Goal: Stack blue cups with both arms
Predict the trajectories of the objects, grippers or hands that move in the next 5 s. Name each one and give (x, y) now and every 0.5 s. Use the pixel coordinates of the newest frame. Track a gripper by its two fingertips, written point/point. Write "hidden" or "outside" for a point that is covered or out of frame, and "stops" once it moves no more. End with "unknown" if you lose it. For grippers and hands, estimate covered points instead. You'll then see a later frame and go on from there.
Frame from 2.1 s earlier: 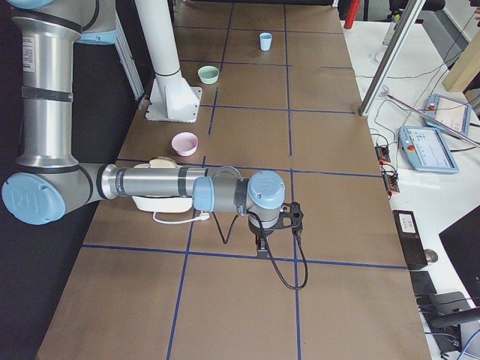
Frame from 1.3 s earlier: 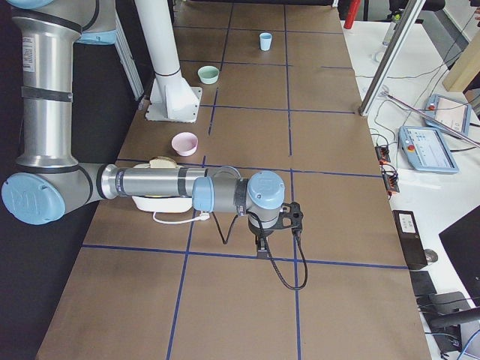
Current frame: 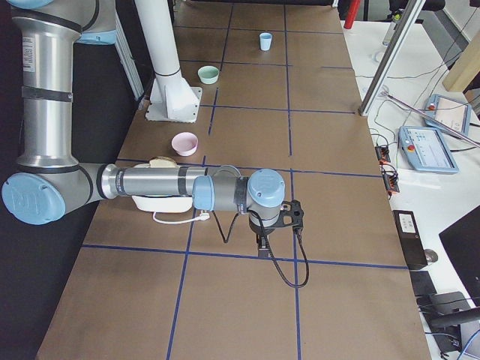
light blue cup: (265, 41) (265, 41) (265, 41) (265, 41) (265, 41) (265, 41) (265, 41) (266, 41) (269, 47) (264, 63) (263, 78)
robot's left gripper: outside (270, 1)/(270, 7) (268, 16)/(269, 22) (266, 27)/(267, 33) (264, 31)/(265, 37) (262, 33)/(263, 39) (262, 38)/(263, 39) (266, 37)/(266, 37) (269, 42)/(269, 42) (257, 68)/(257, 68) (257, 87)/(257, 88)
robot's right gripper: (260, 224)/(262, 251) (260, 224)/(262, 251) (262, 223)/(264, 250) (262, 223)/(264, 250) (262, 223)/(264, 250) (262, 223)/(264, 250) (262, 222)/(264, 249) (264, 220)/(266, 247) (265, 219)/(268, 246) stops

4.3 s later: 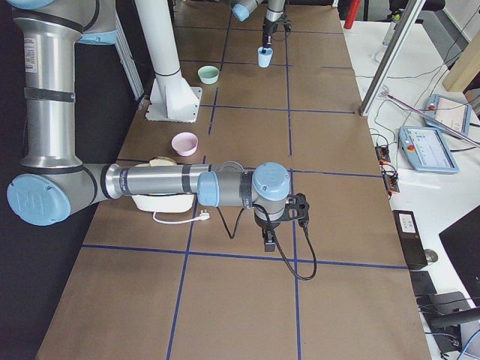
light blue cup: (265, 57) (263, 72) (262, 88) (261, 100) stops
light blue cup: hidden hidden hidden hidden hidden (255, 196) (255, 196) (255, 196) (255, 196) (258, 186) (263, 171)
robot's left gripper: (259, 59)/(260, 60) (257, 81)/(257, 82) (258, 93)/(258, 93) (258, 95)/(259, 96) (258, 92)/(259, 97) (256, 83)/(259, 92) (254, 63)/(257, 71) (256, 49)/(259, 56) (264, 31)/(266, 39) (272, 17)/(272, 24) (273, 7)/(272, 16)
robot's right gripper: (266, 218)/(268, 245) (266, 218)/(269, 244) (266, 217)/(269, 244) (266, 215)/(269, 241) (268, 201)/(269, 227) (267, 191)/(268, 215) (262, 192)/(262, 214) (257, 194)/(256, 215) (255, 196)/(254, 214) (255, 201)/(255, 202) (263, 177)/(263, 178)

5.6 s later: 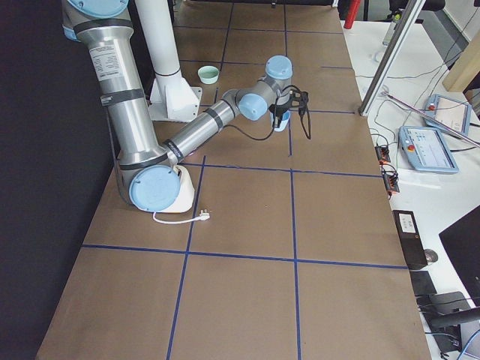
light blue cup: (280, 120) (268, 96) (261, 83) (260, 81) (261, 82) (262, 84) (261, 94) (261, 98) stops
robot's right gripper: (278, 122)/(277, 122) (267, 96)/(267, 97) (257, 87)/(257, 87) (260, 85)/(260, 86) (261, 86)/(260, 87) (260, 88)/(260, 88) (261, 83)/(259, 91) (264, 78)/(261, 91) (266, 83)/(265, 96) (270, 99)/(271, 113) (274, 130)/(279, 146)

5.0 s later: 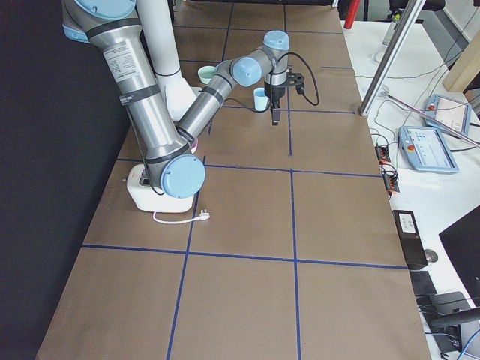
robot's left gripper: outside/(278, 2) outside outside outside stops
robot's right gripper: (274, 130)/(279, 147) (273, 174)/(279, 196) (271, 222)/(275, 248) (269, 229)/(272, 255) (268, 226)/(270, 252) (267, 226)/(268, 253) (265, 231)/(266, 258) stops

